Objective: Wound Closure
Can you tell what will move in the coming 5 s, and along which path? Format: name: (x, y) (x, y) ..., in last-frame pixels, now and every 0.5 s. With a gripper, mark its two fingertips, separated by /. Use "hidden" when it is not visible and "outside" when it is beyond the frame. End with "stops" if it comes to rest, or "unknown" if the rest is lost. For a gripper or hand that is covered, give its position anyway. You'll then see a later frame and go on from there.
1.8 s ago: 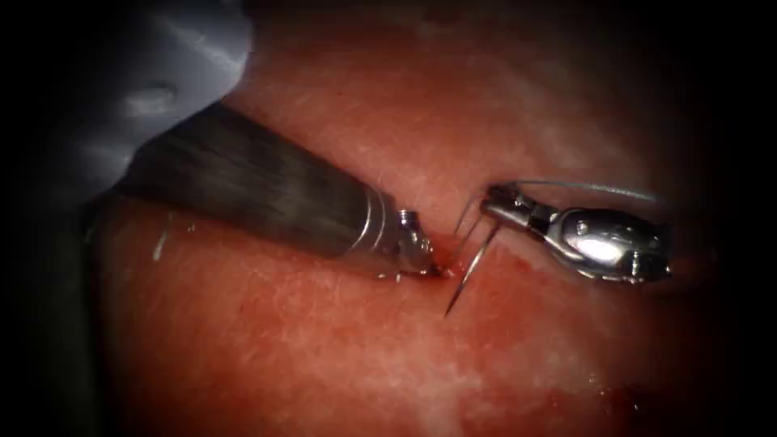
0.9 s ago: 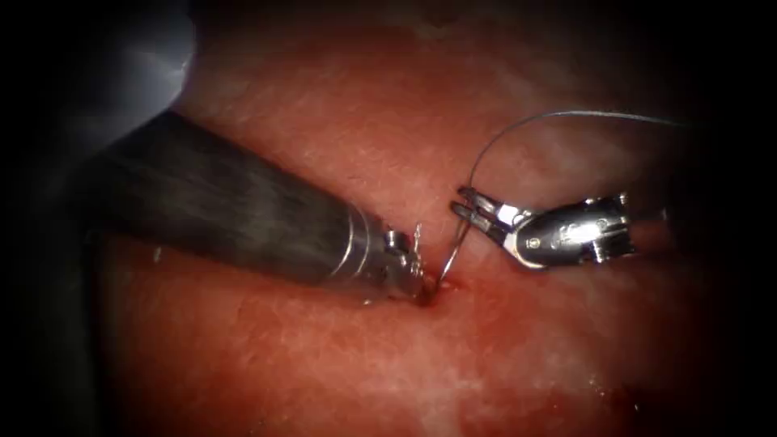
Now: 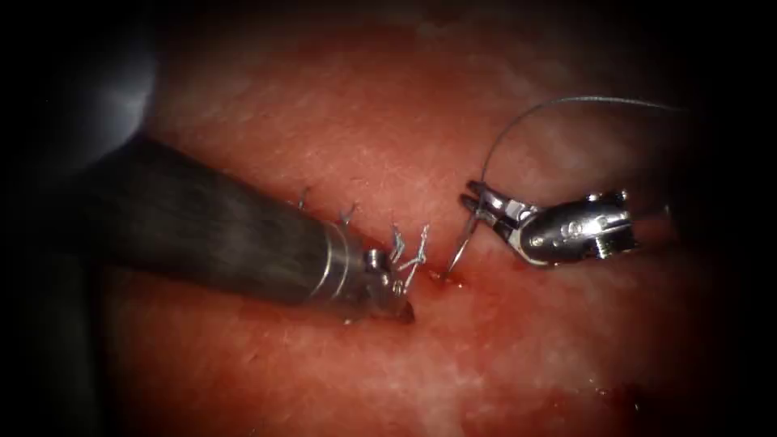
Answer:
suture thread: (556, 121) (565, 135) (572, 161) (575, 170) (575, 173) (575, 174) (575, 169) (574, 164) (569, 156) (563, 148) (562, 147)
left gripper: (414, 316)/(410, 322) (412, 321)/(409, 327) (413, 322)/(410, 328) (418, 319)/(415, 326) (424, 330)/(422, 337) (430, 341)/(429, 348) (429, 338)/(428, 345) (425, 334)/(424, 341) (425, 326)/(424, 333) (425, 318)/(424, 325) (427, 319)/(425, 326)
right gripper: (469, 183)/(460, 198) (466, 191)/(458, 207) (461, 202)/(453, 217) (464, 203)/(457, 219) (464, 202)/(458, 218) (465, 200)/(457, 216) (468, 194)/(461, 210) (467, 192)/(461, 208) (463, 193)/(457, 209) (459, 194)/(454, 210) (452, 202)/(449, 217)

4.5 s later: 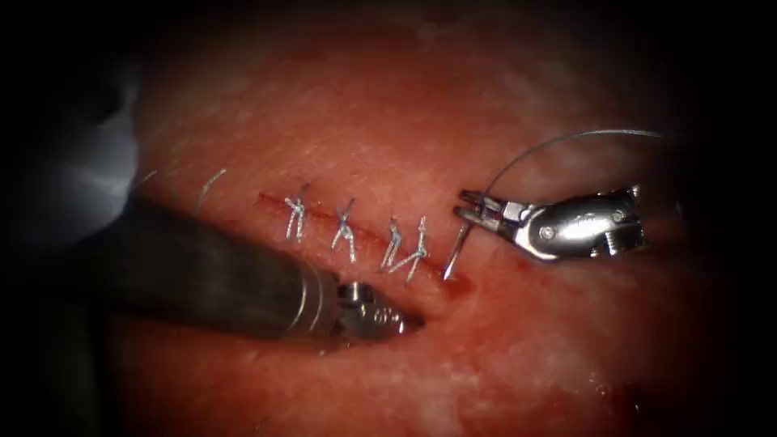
curved suture needle: (463, 243) (460, 246) (458, 250) (454, 259) (442, 291) (438, 295) (439, 280) (438, 276) (436, 294) (436, 350) (412, 351)
suture thread: (563, 148) (562, 147) (560, 146) (558, 152) (557, 184) (552, 203) (546, 214) (540, 231) (535, 250) stops
left gripper: (425, 318)/(424, 325) (427, 319)/(425, 326) (428, 321)/(427, 327) (429, 322)/(428, 328) (428, 321)/(427, 327) (431, 317)/(428, 335) (437, 312)/(431, 348) (450, 315)/(445, 344) (462, 328)/(461, 346) (466, 381)/(465, 397) (438, 400)/(436, 420)
right gripper: (459, 194)/(454, 210) (452, 202)/(449, 217) (446, 210)/(444, 224) (439, 222)/(437, 236) (429, 254)/(427, 268) (450, 258)/(449, 280) (493, 244)/(493, 280) (505, 239)/(505, 280) (501, 241)/(498, 281) (498, 246)/(497, 287) (497, 267)/(496, 312)

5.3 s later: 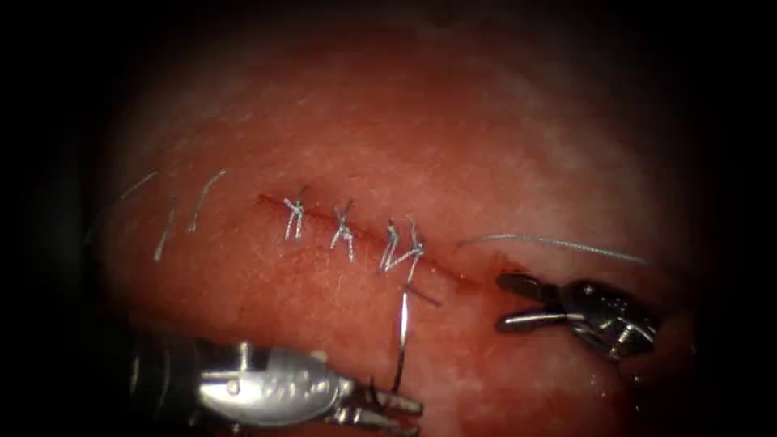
curved suture needle: (398, 350) (385, 368) (397, 376) (385, 363) (327, 299) (267, 236) (267, 241) (266, 241) (265, 239) (266, 241) (270, 253)
suture thread: (529, 248) (535, 234) (544, 224) (537, 222) (486, 244) (429, 233) (425, 236) (422, 238) (413, 243) (404, 254) (405, 263)
left gripper: (421, 408)/(419, 431) (404, 435)/(399, 435) (409, 435)/(405, 435) (399, 423)/(395, 433) (349, 368)/(346, 396) (290, 296)/(290, 321) (292, 303)/(292, 328) (290, 303)/(290, 329) (288, 299)/(288, 325) (289, 300)/(289, 325) (292, 312)/(291, 335)
right gripper: (497, 279)/(495, 325) (468, 289)/(460, 346) (444, 273)/(430, 329) (426, 306)/(424, 313) (437, 311)/(430, 333) (440, 280)/(421, 335) (430, 295)/(422, 318) (429, 307)/(426, 315) (428, 329)/(425, 336) (422, 358)/(419, 366) (422, 366)/(420, 374)

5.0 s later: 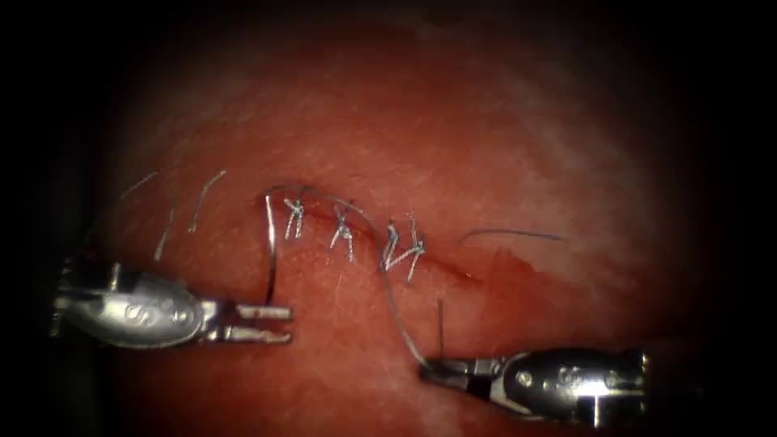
curved suture needle: (271, 254) (270, 340) (270, 340) (270, 340) (259, 336) (258, 334) (261, 337) (192, 314) (212, 310) (258, 313) (312, 363)
suture thread: (406, 263) (364, 233) (364, 233) (364, 232) (363, 231) (364, 231) (366, 235) (374, 239) (409, 242) (451, 245) (471, 273)
left gripper: (293, 313)/(291, 336) (291, 302)/(293, 379) (197, 267)/(211, 333) (206, 224)/(234, 273) (219, 209)/(250, 250) (236, 220)/(260, 251) (244, 227)/(268, 257) (247, 237)/(254, 248) (293, 237)/(296, 244) (350, 234)/(354, 242) (406, 285)/(410, 295)
right gripper: (422, 365)/(420, 374) (465, 305)/(444, 370) (459, 306)/(438, 370) (446, 308)/(425, 373) (439, 310)/(419, 374) (437, 311)/(417, 374) (437, 312)/(416, 375) (444, 309)/(423, 373) (443, 289)/(430, 330) (440, 265)/(436, 278) (420, 243)/(415, 255)

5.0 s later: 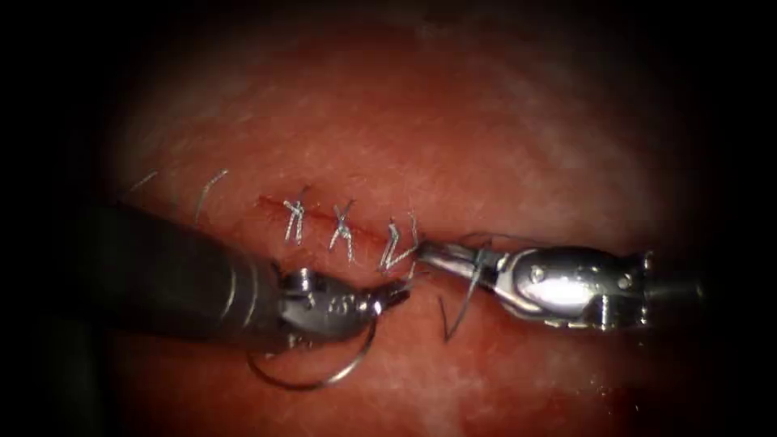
curved suture needle: (313, 361) (302, 398) (292, 372) (288, 304) (316, 273) (315, 308) (319, 351) (336, 352) (347, 338) (340, 337) (331, 325)
suture thread: (471, 272) (475, 281) (465, 278) (449, 267) (451, 267) (466, 273) (481, 280) (485, 278) (490, 268) (488, 263) (484, 260)
left gripper: (407, 283)/(410, 293) (399, 316)/(403, 327) (401, 280)/(406, 291) (398, 221)/(402, 233) (422, 210)/(425, 221) (415, 263)/(417, 273) (422, 306)/(423, 316) (442, 306)/(442, 317) (451, 291)/(451, 302) (448, 289)/(448, 300) (437, 278)/(438, 290)
right gripper: (420, 245)/(416, 254) (427, 217)/(400, 268) (417, 224)/(386, 285) (409, 245)/(379, 310) (398, 257)/(375, 319) (416, 252)/(397, 308) (450, 249)/(430, 288) (466, 239)/(439, 273) (494, 219)/(461, 253) (479, 204)/(448, 235) (467, 214)/(459, 224)

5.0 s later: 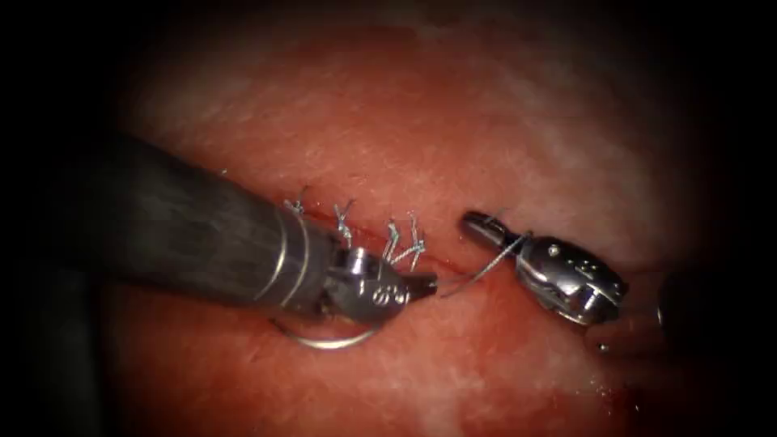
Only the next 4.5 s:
curved suture needle: (330, 324) (329, 217) (341, 127) (353, 65) (351, 24) (347, 13) (335, 54) (294, 180) (276, 277) (282, 302)
suture thread: (483, 260) (471, 234) (455, 207) (455, 183) (456, 170) (448, 183) (464, 196) (463, 232) (458, 265) (456, 274)
left gripper: (436, 277)/(437, 289) (438, 164)/(440, 177) (446, 76)/(447, 89) (449, 44)/(449, 56) outside outside (429, 28)/(430, 41) (404, 118)/(406, 131) (387, 217)/(391, 229) (387, 250)/(391, 261)
right gripper: (466, 215)/(460, 223) (463, 224)/(456, 231) (452, 241)/(445, 250) (447, 274)/(438, 282) (443, 305)/(433, 313) (425, 336)/(415, 344) (432, 339)/(403, 372) (465, 328)/(424, 382) (456, 295)/(437, 323) (440, 252)/(435, 262)

